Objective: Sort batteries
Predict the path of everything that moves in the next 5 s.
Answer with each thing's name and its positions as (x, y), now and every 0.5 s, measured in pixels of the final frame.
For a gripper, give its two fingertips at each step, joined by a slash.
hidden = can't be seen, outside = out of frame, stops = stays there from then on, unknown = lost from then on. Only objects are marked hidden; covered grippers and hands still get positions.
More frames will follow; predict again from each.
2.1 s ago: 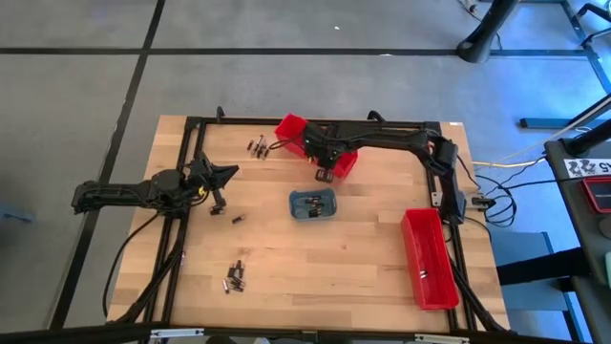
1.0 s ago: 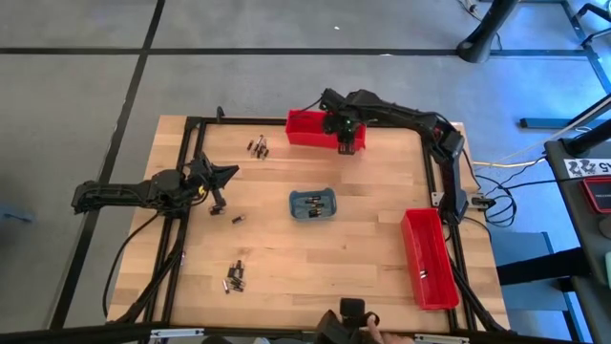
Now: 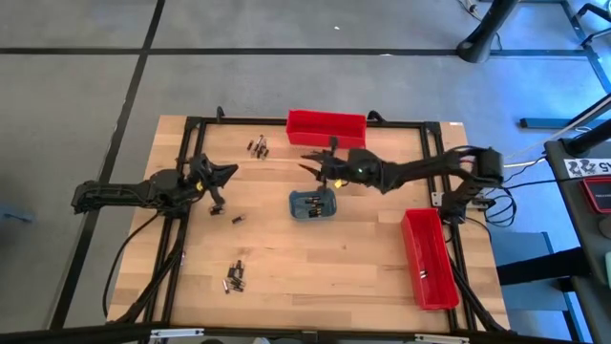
black and copper battery: (239, 219) (239, 219) (239, 219) (239, 219) (239, 219) (239, 219) hidden hidden (254, 211) (268, 202) (272, 202)
robot's left gripper: (237, 166)/(237, 166) (237, 183)/(237, 183) (243, 180)/(243, 180) (235, 154)/(235, 154) (239, 136)/(239, 136) (232, 200)/(233, 203) (234, 212)/(239, 221) (235, 215)/(237, 221) (247, 213)/(248, 215) (270, 199)/(270, 202) (271, 202)/(272, 205)
robot's right gripper: (299, 164)/(301, 156) (290, 183)/(290, 176) (299, 164)/(303, 157) (305, 158)/(308, 152) (299, 187)/(300, 180) (298, 190)/(299, 183) (297, 189)/(298, 182) (298, 185)/(300, 178) (296, 192)/(298, 185) (285, 206)/(283, 192) (272, 213)/(269, 200)

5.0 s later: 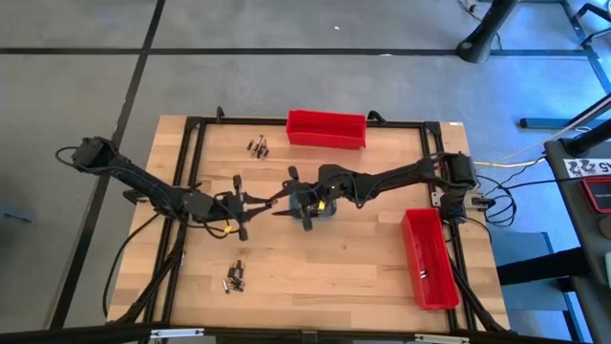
robot's left gripper: (271, 202)/(272, 205) (271, 202)/(272, 205) (265, 192)/(269, 202) (266, 191)/(269, 200) (266, 191)/(269, 200) (266, 191)/(269, 200) (265, 191)/(269, 201) (230, 217)/(231, 221) (216, 219)/(220, 225) (214, 216)/(217, 225) (220, 219)/(221, 230)
robot's right gripper: (272, 213)/(269, 200) (270, 205)/(270, 202) (309, 119)/(311, 117) (340, 125)/(342, 125) (341, 133)/(343, 133) (339, 134)/(344, 132) (335, 117)/(342, 113) (296, 164)/(299, 154) (302, 212)/(300, 200) stops

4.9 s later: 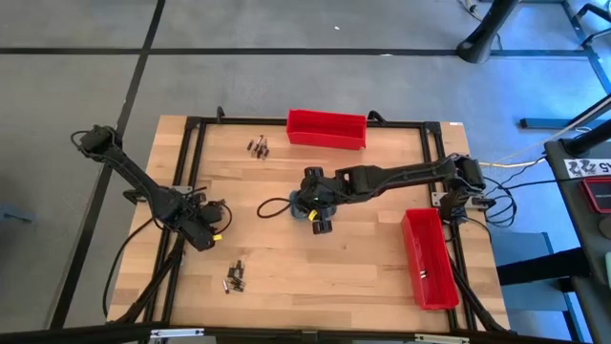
black and copper battery: hidden hidden hidden (241, 212) (258, 207) (264, 206) (264, 206) (264, 205) (266, 199) (279, 167) (292, 134)
robot's left gripper: (217, 219)/(219, 229) (217, 207)/(222, 219) (219, 215)/(221, 222) (227, 217)/(227, 219) (262, 207)/(263, 209) (266, 204)/(266, 207) stops
robot's right gripper: (302, 211)/(301, 200) (303, 211)/(301, 200) (303, 212)/(301, 200) (308, 216)/(306, 205) (279, 207)/(277, 195) (266, 206)/(264, 194) (273, 215)/(268, 204) (267, 215)/(264, 202) (266, 214)/(263, 202) (259, 212)/(258, 207) (272, 158)/(272, 155)

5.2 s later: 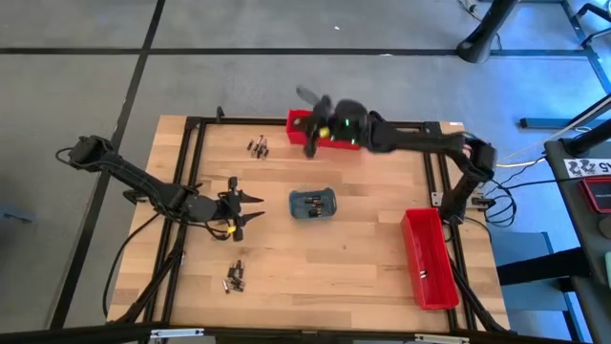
black and copper battery: (297, 121) hidden hidden hidden hidden hidden (308, 135) stops
robot's left gripper: (264, 201)/(265, 211) (263, 200)/(265, 210) (263, 200)/(265, 210) (263, 200)/(265, 210) (243, 216)/(244, 226) (219, 217)/(222, 225) (219, 215)/(222, 222) (234, 215)/(235, 217) (253, 209)/(254, 211) stops
robot's right gripper: (290, 122)/(291, 119) (315, 125)/(316, 123) (316, 127)/(319, 124) (317, 118)/(323, 112) (304, 134)/(308, 125) (295, 161)/(298, 149) (297, 161)/(300, 150) (292, 176)/(293, 165) (283, 214)/(279, 200) (258, 224)/(252, 203) (250, 221)/(247, 211)

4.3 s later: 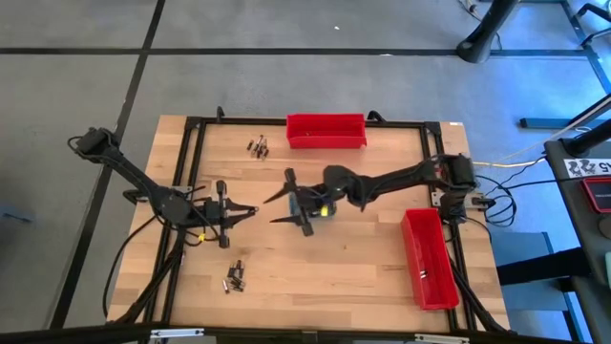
black and copper battery: (254, 209) (254, 210) (255, 211) (255, 211) hidden hidden hidden hidden (332, 136) stops
robot's left gripper: (254, 209)/(254, 212) (254, 210)/(254, 213) (254, 210)/(255, 214) (254, 208)/(255, 219) (254, 209)/(255, 220) (254, 207)/(255, 218) (254, 207)/(255, 218) (254, 207)/(255, 218) (254, 207)/(255, 218) (254, 208)/(255, 218) (242, 217)/(244, 227)
robot's right gripper: (269, 221)/(264, 203) (252, 224)/(247, 210) (249, 217)/(248, 214) (254, 202)/(253, 199) (291, 126)/(292, 123) (331, 127)/(333, 126) (333, 133)/(335, 132) (331, 135)/(336, 132) (325, 123)/(333, 117) (334, 101)/(343, 93) (340, 145)/(345, 133)

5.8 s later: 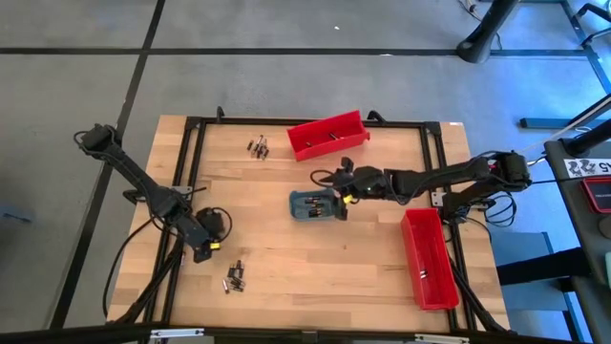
robot's left gripper: (222, 239)/(221, 248) (225, 202)/(228, 211) (223, 206)/(226, 211) (249, 206)/(250, 208) (259, 202)/(259, 204) (258, 206)/(258, 209) (258, 207)/(258, 209) (258, 210)/(258, 212) (258, 209)/(258, 214) stops
robot's right gripper: (317, 195)/(319, 181) (317, 188)/(320, 175) (317, 188)/(320, 175) (312, 181)/(316, 168) (286, 214)/(284, 198) (259, 219)/(256, 203) (260, 215)/(257, 200) (258, 215)/(256, 207) (257, 211)/(256, 208) (284, 140)/(285, 137) (326, 117)/(328, 116)

